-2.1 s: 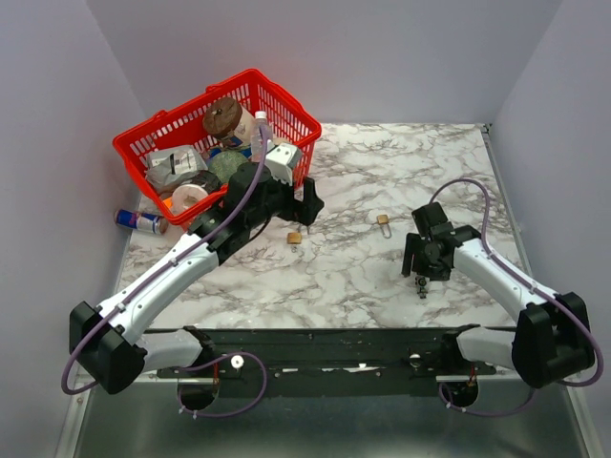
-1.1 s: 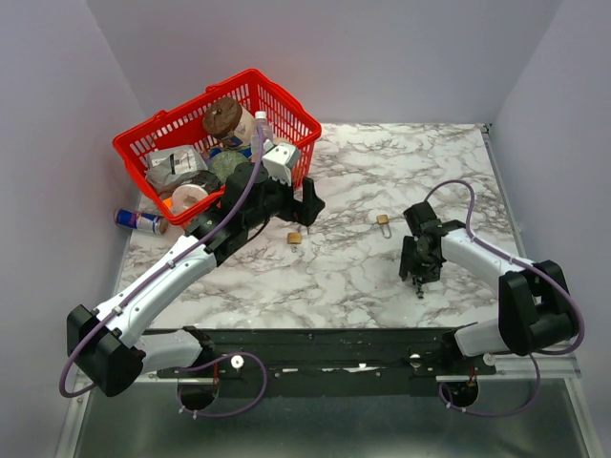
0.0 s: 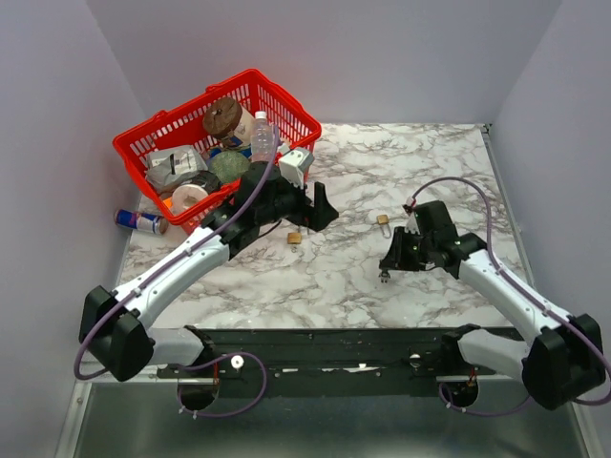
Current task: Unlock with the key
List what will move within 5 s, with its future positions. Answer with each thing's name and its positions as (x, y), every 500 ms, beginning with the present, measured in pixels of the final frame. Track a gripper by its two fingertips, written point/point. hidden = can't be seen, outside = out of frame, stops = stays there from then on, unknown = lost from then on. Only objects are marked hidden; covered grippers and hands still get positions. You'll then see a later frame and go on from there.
key with small dark figurine keychain: (385, 274) (361, 270) (342, 262) (339, 259) (342, 251) hidden hidden hidden hidden (348, 251) (348, 252)
robot's left gripper: (314, 202)/(338, 213) (336, 235)/(355, 236) (342, 241)/(359, 237) (341, 238)/(358, 233) (343, 238)/(358, 232) (345, 238)/(359, 232) (347, 240)/(362, 233) (351, 239)/(361, 232) (355, 239)/(355, 239) (356, 245)/(356, 245) (359, 234)/(359, 234)
robot's right gripper: (383, 266)/(388, 266) (357, 254)/(362, 252) (339, 258)/(343, 255) (338, 254)/(343, 250) (344, 247)/(350, 243) (344, 245)/(351, 241) (347, 244)/(353, 240) (343, 244)/(349, 240) (345, 249)/(351, 245) (344, 257)/(370, 244) (358, 248)/(380, 238)

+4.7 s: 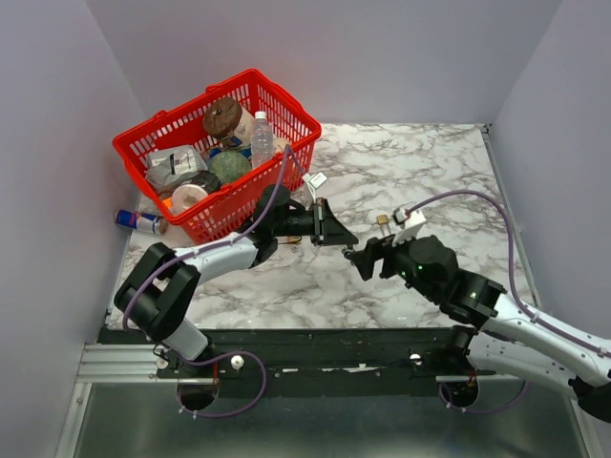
key with small dark figurine keychain: (348, 251) (348, 253) (348, 256) (347, 258) (347, 255) (352, 247) (364, 244) (364, 253) (358, 266) (370, 259) (378, 249)
robot's left gripper: (358, 240)/(358, 240) (359, 234)/(359, 234) (360, 236)/(360, 236) (362, 239)/(362, 239) (362, 240)/(361, 241) (360, 233)/(362, 245) (355, 234)/(361, 248) (364, 246)/(367, 263) (368, 269)/(368, 271) (360, 266)/(362, 277) (363, 250)/(366, 265)
robot's right gripper: (353, 252)/(380, 241) (356, 248)/(373, 238) (357, 247)/(366, 241) (354, 247)/(358, 243) (354, 247)/(354, 247) (357, 242)/(357, 242) (368, 243)/(368, 243) (369, 253)/(369, 253) (370, 256)/(370, 256) (377, 255)/(377, 255) (377, 244)/(377, 244)

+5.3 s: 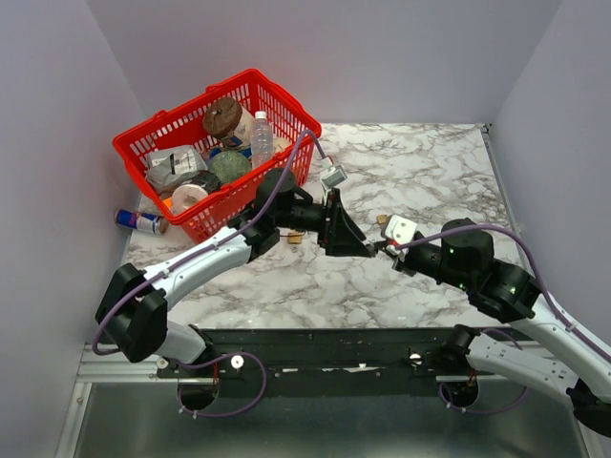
key with small dark figurine keychain: (373, 249) (369, 254) (374, 264) (374, 259) (360, 247) (352, 239) (352, 242) (353, 248) (351, 248) (350, 243) (352, 239)
robot's left gripper: (366, 237)/(369, 252) (373, 239)/(375, 244) (374, 252)/(374, 255) (371, 254)/(371, 254) (356, 239)/(356, 239) (350, 236)/(350, 236) (351, 238)/(351, 238) (352, 244)/(352, 244) (351, 246)/(351, 246) (346, 238)/(355, 255) (342, 241)/(354, 266)
robot's right gripper: (375, 244)/(375, 244) (373, 246)/(373, 246) (375, 247)/(375, 247) (374, 250)/(379, 241) (370, 242)/(381, 239) (358, 237)/(365, 239) (359, 225)/(368, 225) (355, 232)/(363, 230) (354, 246)/(358, 245) stops

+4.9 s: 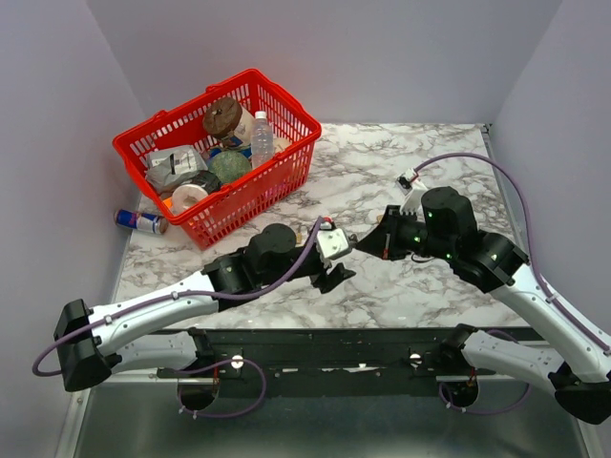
key with small dark figurine keychain: (352, 239) hidden hidden hidden hidden (352, 269) (351, 270) (348, 266) (340, 259) stops
robot's left gripper: (345, 245)/(356, 271) (345, 241)/(358, 265) (343, 236)/(354, 255) (349, 253)/(349, 253) (354, 264)/(354, 264) (357, 252)/(357, 252) (359, 259)/(359, 259) (355, 254)/(355, 254) (348, 247)/(348, 247) stops
robot's right gripper: (357, 245)/(357, 245) (354, 252)/(354, 252) (353, 255)/(353, 255) (354, 258)/(354, 258) (349, 251)/(357, 251) (362, 250)/(374, 248) (352, 247)/(358, 246) (348, 245)/(351, 245) (347, 249)/(353, 249) (346, 246)/(352, 246) (344, 243)/(349, 243)

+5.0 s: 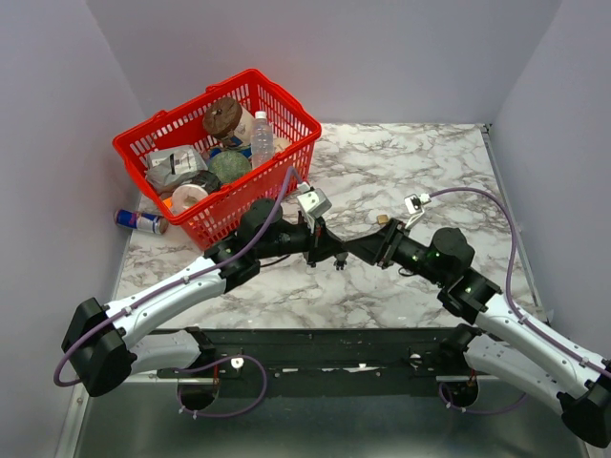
key with small dark figurine keychain: (341, 258) (341, 258) (341, 258) (339, 258) (334, 260) (334, 263) (333, 264) hidden (353, 263) (365, 255) (368, 255)
robot's left gripper: (348, 247)/(348, 247) (349, 247)/(349, 247) (349, 247)/(349, 247) (346, 247)/(346, 247) (344, 249)/(344, 250) (344, 252)/(344, 252) (343, 253)/(343, 253) (330, 233)/(348, 253) (333, 216)/(355, 218) (354, 239)/(372, 233) (359, 243)/(374, 236)
robot's right gripper: (344, 243)/(349, 243) (343, 236)/(347, 237) (343, 235)/(345, 236) (343, 236)/(344, 236) (344, 239)/(344, 239) (343, 241)/(343, 241) (341, 243)/(341, 243) (343, 246)/(343, 246) (360, 243)/(360, 243) (368, 240)/(368, 240) (368, 240)/(368, 240)

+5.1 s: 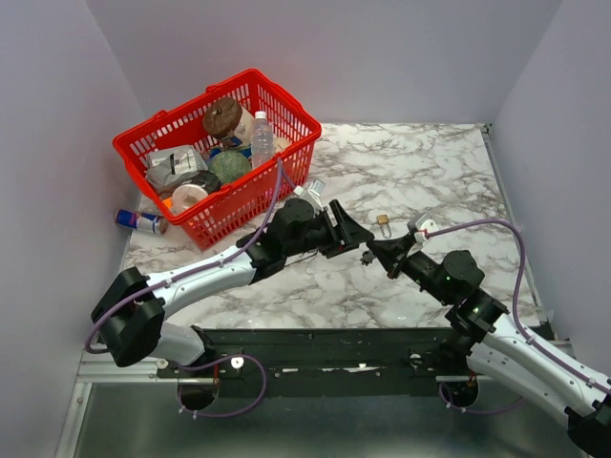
key with small dark figurine keychain: (368, 256) (365, 253) (364, 253) (363, 251) (357, 253) (342, 259) (343, 258) (343, 260) (342, 262) (339, 270) (333, 265)
robot's left gripper: (360, 243)/(373, 235) (367, 241)/(375, 236) (368, 239)/(371, 237) (367, 238)/(367, 238) (358, 241)/(358, 241) (349, 237)/(349, 237) (349, 241)/(349, 241) (350, 246)/(350, 246) (349, 247)/(349, 247) (349, 248)/(349, 248) (346, 236)/(350, 250)
robot's right gripper: (368, 241)/(368, 241) (365, 243)/(365, 243) (364, 242)/(364, 242) (364, 244)/(364, 244) (350, 250)/(365, 237) (350, 258)/(355, 246) (347, 257)/(351, 246) (345, 265)/(348, 251) (341, 265)/(342, 251) (340, 257)/(340, 257) (342, 248)/(342, 248)

